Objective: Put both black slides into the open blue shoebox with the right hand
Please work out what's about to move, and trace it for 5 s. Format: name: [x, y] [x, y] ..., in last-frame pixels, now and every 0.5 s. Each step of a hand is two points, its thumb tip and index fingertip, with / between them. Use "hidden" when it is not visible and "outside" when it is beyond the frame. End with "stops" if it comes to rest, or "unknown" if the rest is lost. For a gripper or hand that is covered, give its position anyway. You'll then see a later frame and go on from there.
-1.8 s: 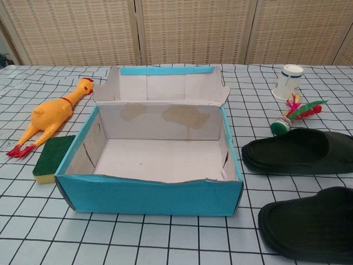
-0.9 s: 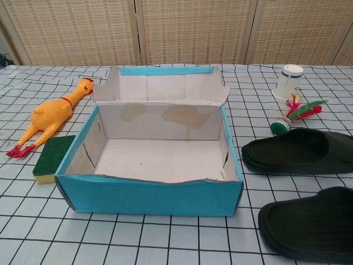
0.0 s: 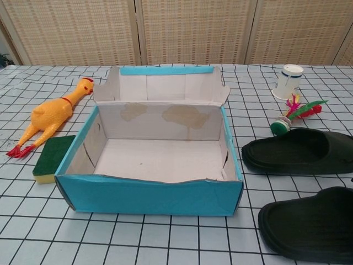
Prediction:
black slide sandal: [329, 225] [329, 225] [329, 221] [330, 202] [314, 155] [244, 123] [164, 139] [142, 142] [138, 129] [147, 128] [163, 147]
open blue shoebox: [153, 145] [153, 145] [153, 145] [153, 145] [153, 145] [153, 145] [152, 145] [152, 139] [151, 135] [152, 133] [159, 135]
five-fingered robot hand: outside outside outside outside outside [273, 150]/[237, 81] [227, 169]/[194, 104] [196, 168]/[170, 110] [192, 158]/[170, 98] [193, 155]/[176, 99] [207, 163]/[183, 121]

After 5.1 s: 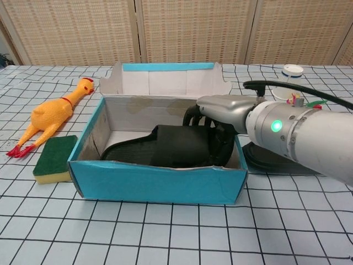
black slide sandal: [307, 152] [307, 152] [307, 152] [307, 152] [307, 152] [308, 151] [308, 151] [305, 153] [304, 153] [306, 155] [308, 145]
five-fingered robot hand: [211, 165]/[185, 126] [204, 160]/[177, 106] [245, 147]/[215, 87] [310, 142]/[274, 86] [342, 159]/[294, 114] [341, 174]/[298, 126] [333, 170]/[294, 123] [337, 162]/[294, 115] [336, 167]/[294, 121] [335, 173]/[300, 131] [340, 162]/[306, 121]

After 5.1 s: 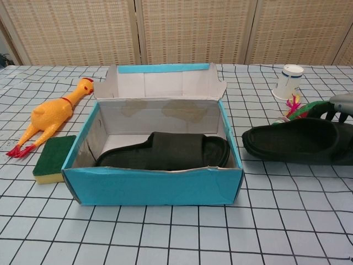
black slide sandal: [163, 155] [163, 155] [163, 155] [163, 155] [163, 155] [163, 157] [163, 160] [162, 164] [165, 166] [165, 170] [165, 170]
black slide sandal: [308, 142] [295, 82] [205, 63] [163, 82] [143, 99] [139, 112] [142, 120] [145, 127] [156, 136] [156, 132] [157, 133]
five-fingered robot hand: [341, 159]/[308, 119] [325, 108]/[303, 50] [243, 95]/[221, 28] [201, 108]/[179, 48] [178, 121]/[157, 67] [171, 132]/[150, 81] [173, 139]/[151, 89] [176, 148]/[154, 100] [184, 157]/[164, 114] [180, 152]/[155, 91] [172, 147]/[152, 81]

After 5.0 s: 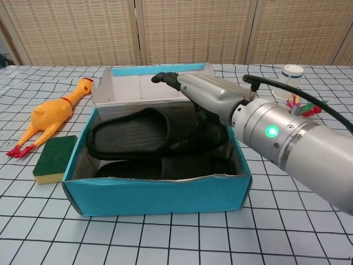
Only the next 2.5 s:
black slide sandal: [165, 170] [166, 170] [170, 170] [175, 172] stops
black slide sandal: [157, 133] [159, 135] [163, 138] [168, 139] stops
open blue shoebox: [158, 144] [160, 143] [165, 143] [169, 144] stops
five-fingered robot hand: [172, 147]/[152, 81] [170, 137]/[171, 128] [174, 151]/[172, 141] [180, 148]/[177, 138] [224, 115]/[231, 110] [282, 88]/[299, 88]

